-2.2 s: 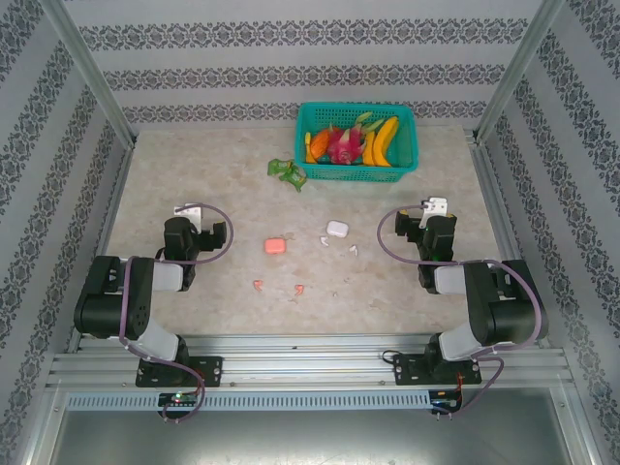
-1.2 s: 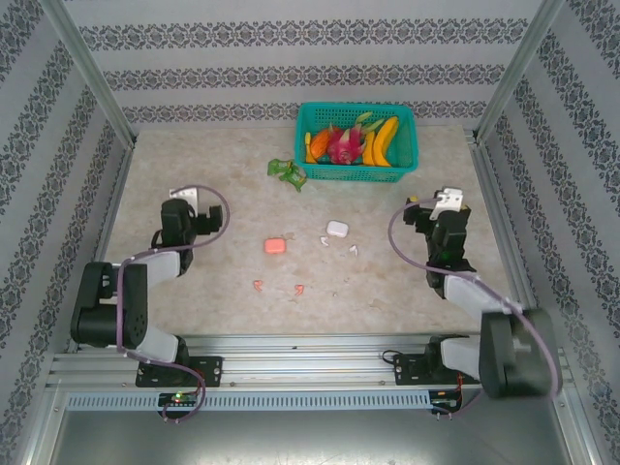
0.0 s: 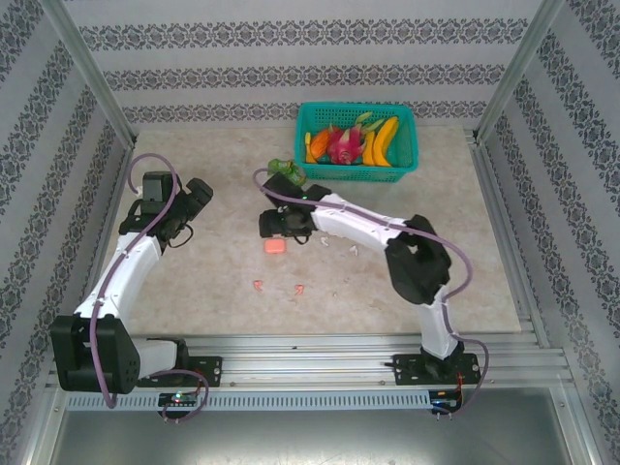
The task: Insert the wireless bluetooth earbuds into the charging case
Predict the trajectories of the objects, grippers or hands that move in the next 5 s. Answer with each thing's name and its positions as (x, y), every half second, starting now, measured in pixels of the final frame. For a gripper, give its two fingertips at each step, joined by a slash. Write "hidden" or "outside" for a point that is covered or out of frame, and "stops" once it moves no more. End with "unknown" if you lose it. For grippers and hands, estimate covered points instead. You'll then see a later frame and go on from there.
pink charging case: (275, 246) (275, 246) (275, 246) (275, 246) (275, 246) (274, 246) (278, 231) (278, 198) (271, 198) (265, 203) (263, 202)
robot's left gripper: (182, 217)/(204, 192) (181, 218)/(204, 193) (181, 219)/(203, 193) (181, 221)/(204, 195) (183, 225)/(205, 199) (183, 227)/(205, 201) (193, 228)/(214, 205) (223, 222)/(241, 207) (247, 219)/(261, 213) (252, 210)/(266, 206) (254, 212)/(267, 208)
robot's right gripper: (269, 230)/(294, 229) (264, 237)/(289, 234) (263, 243)/(289, 241) (265, 246)/(290, 245) (265, 245)/(288, 245) (267, 245)/(286, 244) (272, 226)/(291, 230) (272, 188)/(286, 201) (267, 187)/(277, 203) (263, 194)/(272, 209) (260, 193)/(270, 209)

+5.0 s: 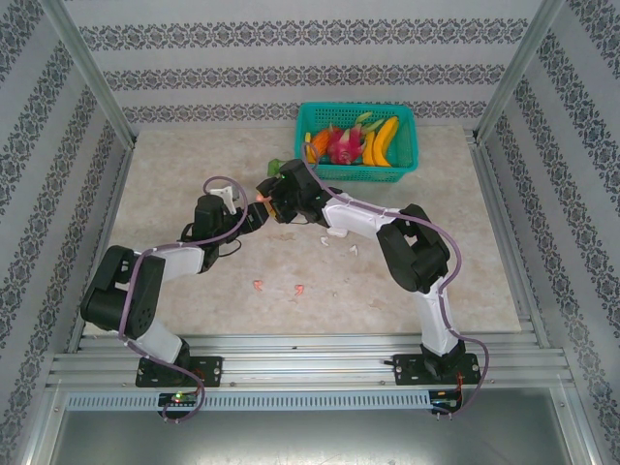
pink charging case: (263, 202) (262, 202) (263, 203) (269, 205) (273, 206) (275, 207) stops
robot's left gripper: (254, 212)/(267, 208) (257, 208)/(266, 205) (262, 206)/(266, 205) (269, 205)/(273, 205) (273, 212)/(276, 212) stops
robot's right gripper: (260, 193)/(270, 209) (259, 194)/(268, 210) (260, 195)/(269, 211) (270, 191)/(280, 209) (310, 205)/(325, 214) (286, 212)/(298, 212) (286, 214)/(297, 214) (292, 211)/(302, 213) (295, 215)/(303, 217) (291, 209)/(296, 212) (286, 212)/(289, 215)

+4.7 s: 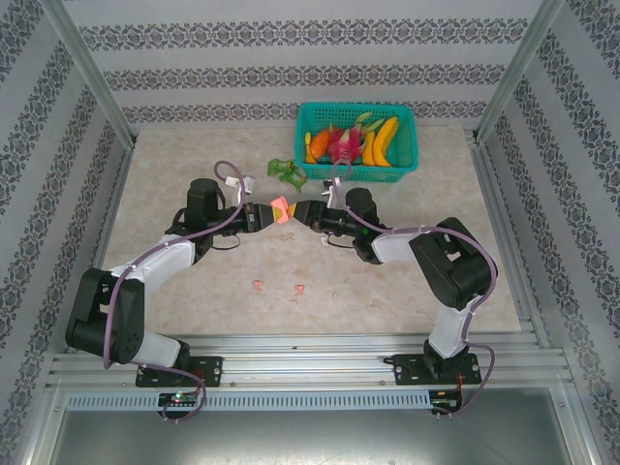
pink charging case: (280, 210) (279, 210) (279, 208) (292, 201) (296, 204) (297, 209) (299, 214) (296, 212) (295, 210) (295, 210) (290, 205)
robot's left gripper: (278, 214)/(280, 214) (277, 213)/(279, 213) (277, 211)/(279, 211) (261, 207)/(280, 207) (236, 182)/(266, 183) (254, 187)/(280, 195) (276, 203)/(290, 208) (284, 208)/(293, 210) (288, 210)/(293, 212) stops
robot's right gripper: (289, 210)/(293, 213) (286, 214)/(287, 215) (286, 214)/(286, 214) (296, 210)/(296, 210) (299, 203)/(299, 203) (305, 204)/(305, 204) (310, 215)/(310, 215) (305, 212)/(305, 212) (303, 210)/(303, 210) (302, 209)/(302, 209) (301, 210)/(308, 206)

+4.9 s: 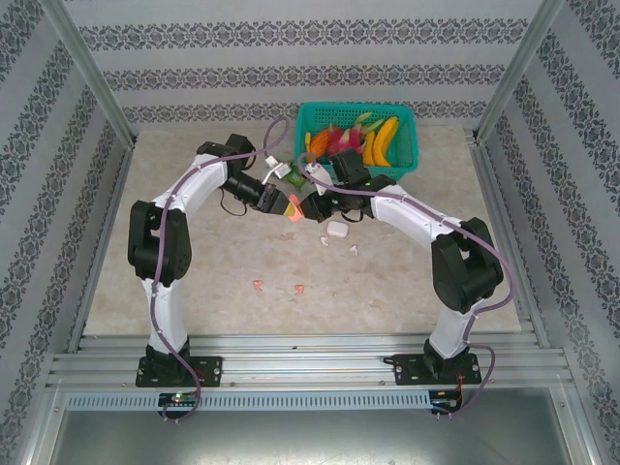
pink charging case: (294, 208) (272, 192) (234, 175) (209, 163) (204, 164) (200, 165) (200, 165) (200, 166) (203, 166) (217, 169) (243, 177)
robot's left gripper: (290, 214)/(292, 214) (270, 199)/(273, 199) (236, 181)/(241, 180) (212, 167)/(217, 166) (205, 166)/(209, 164) (203, 168)/(208, 167) (202, 169)/(207, 167) (202, 169)/(207, 167) (204, 170)/(208, 168) (221, 175)/(225, 174) (252, 197)/(257, 199)
robot's right gripper: (301, 210)/(303, 209) (300, 218)/(312, 214) (269, 271)/(287, 267) (250, 281)/(269, 277) (251, 284)/(267, 280) (251, 283)/(265, 280) (253, 284)/(266, 281) (255, 285)/(264, 283) (263, 278)/(270, 276) (281, 241)/(287, 241) (304, 218)/(310, 219)

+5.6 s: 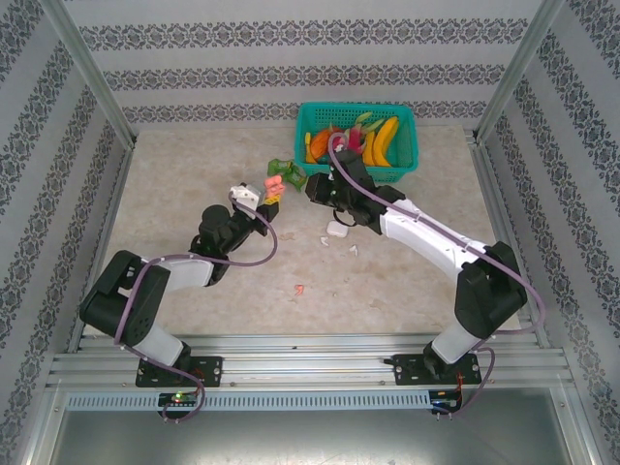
pink charging case: (274, 186) (282, 181) (283, 173) (285, 173) (287, 172) stops
pink earbud: hidden hidden (290, 166) (285, 171) (285, 174) stops
robot's left gripper: (273, 192)/(278, 196) (281, 187)/(287, 190) (283, 178)/(289, 182) (287, 179)/(293, 183) stops
robot's right gripper: (311, 186)/(316, 187) (306, 167)/(311, 169) (295, 162)/(298, 163) (290, 165)/(293, 166) (290, 170)/(293, 171) (288, 172)/(291, 173) (288, 173)/(290, 174) (288, 176)/(292, 177) (287, 176)/(293, 177) (291, 171)/(299, 174) (292, 171)/(301, 174)

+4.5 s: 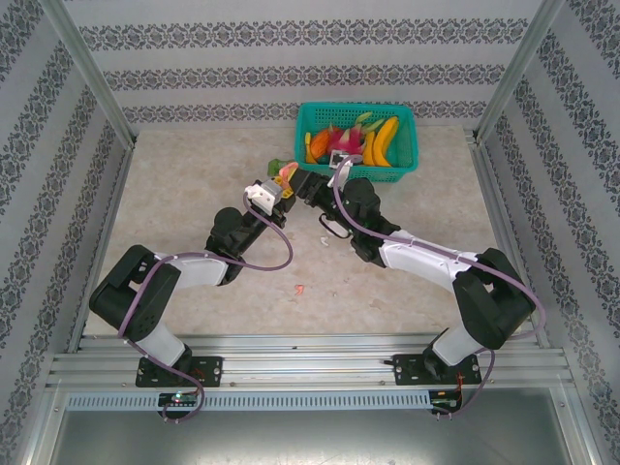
pink charging case: (290, 174) (290, 175) (284, 171) (290, 175) (293, 179) (294, 181) (294, 182) (294, 183) (292, 184) stops
robot's left gripper: (290, 180)/(295, 184) (290, 181)/(295, 185) (283, 175)/(288, 180) (289, 180)/(292, 184) (294, 184)/(297, 188) (295, 187)/(298, 191) (295, 187)/(297, 191) (295, 187)/(298, 191) (294, 188)/(297, 192) (292, 192)/(295, 197) (292, 193)/(295, 198)
robot's right gripper: (291, 171)/(299, 174) (292, 171)/(301, 174) (310, 177)/(318, 180) (303, 185)/(306, 186) (293, 191)/(294, 192) (289, 187)/(290, 187) (284, 180)/(285, 181) (293, 170)/(294, 171) (294, 174)/(296, 175) (293, 181)/(296, 182) (290, 185)/(293, 186)

